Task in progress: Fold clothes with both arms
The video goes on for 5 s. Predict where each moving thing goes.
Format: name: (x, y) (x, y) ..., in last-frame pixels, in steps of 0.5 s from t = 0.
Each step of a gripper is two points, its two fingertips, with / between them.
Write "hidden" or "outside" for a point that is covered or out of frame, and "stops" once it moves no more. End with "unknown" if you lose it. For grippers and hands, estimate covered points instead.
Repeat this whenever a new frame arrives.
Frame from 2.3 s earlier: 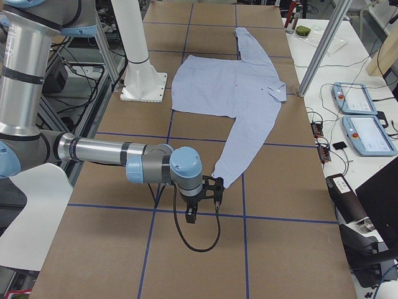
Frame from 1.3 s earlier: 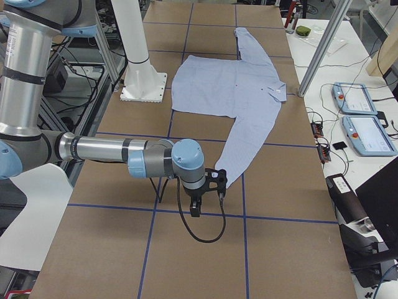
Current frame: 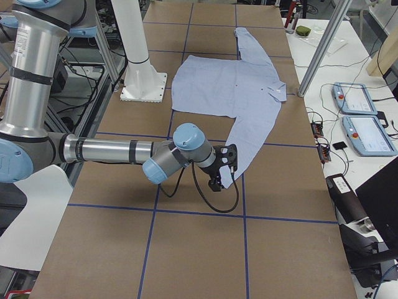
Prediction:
light blue shirt: (234, 98) (234, 98) (234, 98) (234, 98) (234, 98) (234, 98) (234, 98) (234, 95) (234, 92) (233, 90) (233, 88)
robot's right gripper: (222, 166)/(222, 187) (225, 159)/(222, 176) (219, 158)/(215, 173) (218, 167)/(214, 179) (217, 171)/(214, 183) (217, 173)/(215, 180) (216, 175)/(216, 175) (224, 157)/(224, 157) (248, 118)/(248, 118) (261, 83)/(261, 83) (261, 65)/(261, 65)

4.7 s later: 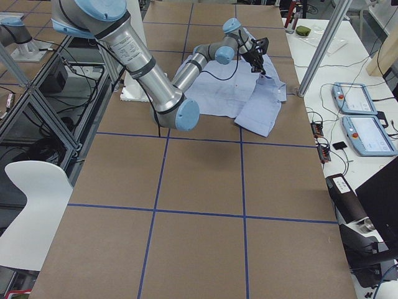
robot's left gripper: outside outside outside outside outside outside (239, 4)/(234, 9) (240, 17)/(237, 22) (239, 23)/(237, 27) (237, 26)/(236, 30) (239, 28)/(238, 31)
robot's right gripper: (264, 74)/(264, 74) (258, 62)/(258, 62) (254, 60)/(254, 60) (251, 48)/(248, 51) (254, 48)/(248, 54) (251, 66)/(249, 76) (240, 82)/(240, 94) stops

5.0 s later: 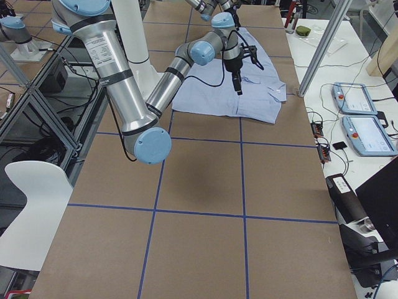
robot's left gripper: (239, 28)/(238, 31) (239, 29)/(238, 31) (240, 31)/(240, 31) (249, 27)/(249, 27) (253, 30)/(253, 30) (250, 49)/(250, 49) (248, 69)/(248, 69) (241, 74)/(241, 78) (233, 55)/(229, 61) (220, 42)/(216, 48) (207, 44)/(204, 48)
robot's right gripper: (239, 82)/(240, 95) (240, 82)/(240, 95) (240, 82)/(240, 94) (240, 82)/(240, 94) (239, 81)/(239, 94) (239, 82)/(239, 94) (239, 82)/(239, 94) (236, 81)/(235, 94) (224, 76)/(221, 89) (201, 74)/(197, 86) (190, 80)/(186, 92)

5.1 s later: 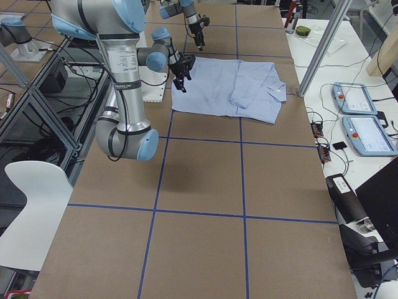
robot's left gripper: (204, 46)/(201, 51) (197, 52)/(195, 57) (196, 53)/(195, 57) (195, 54)/(194, 57) (194, 54)/(194, 58) (193, 55)/(192, 58) stops
robot's right gripper: (190, 81)/(185, 92) (190, 81)/(186, 92) (191, 82)/(186, 93) (190, 82)/(185, 93) (190, 82)/(185, 93) (189, 82)/(184, 93) (189, 82)/(184, 94) (188, 83)/(184, 95) (185, 88)/(180, 99) (179, 93)/(173, 104) (175, 99)/(170, 107)

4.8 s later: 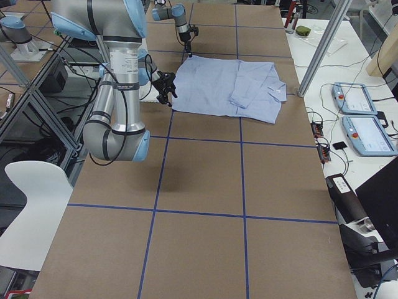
light blue shirt: (227, 89) (227, 89) (227, 89) (227, 89) (227, 89) (227, 89) (227, 89) (220, 84) (212, 79) (215, 80) (222, 84)
robot's left gripper: (191, 58)/(191, 58) (191, 58)/(191, 58) (191, 57)/(191, 58) (191, 57)/(191, 57) (191, 57)/(191, 57) (191, 57)/(191, 57) (190, 56)/(190, 56) (183, 46)/(183, 46) (173, 27)/(173, 27) (187, 32)/(187, 32) (206, 31)/(206, 31)
robot's right gripper: (176, 98)/(171, 107) (174, 101)/(169, 109) (174, 105)/(171, 110) (175, 106)/(172, 111) (177, 106)/(174, 110) (177, 105)/(174, 109) (177, 105)/(177, 105) (176, 94)/(176, 94) (169, 81)/(169, 82) (181, 77)/(181, 77) (201, 78)/(200, 79)

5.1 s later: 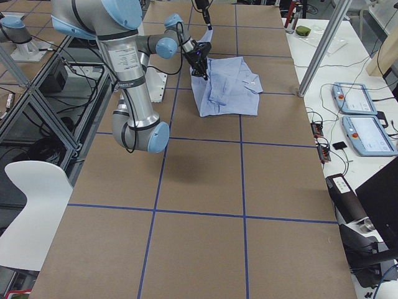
light blue shirt: (223, 85) (226, 85) (231, 85) stops
robot's left gripper: (210, 30)/(210, 30) (227, 43)/(227, 43) (242, 40)/(242, 40) (248, 44)/(248, 44) (251, 48)/(251, 49) (247, 41)/(243, 48) (228, 44)/(224, 50) (218, 53)/(214, 58) (216, 56)/(212, 61) (213, 59)/(210, 63) (212, 57)/(212, 57)
robot's right gripper: (206, 80)/(206, 80) (226, 89)/(226, 89) (238, 90)/(238, 90) (249, 97)/(248, 97) (251, 101)/(251, 101) (256, 98)/(254, 107) (256, 96)/(253, 108) (253, 96)/(251, 108) stops

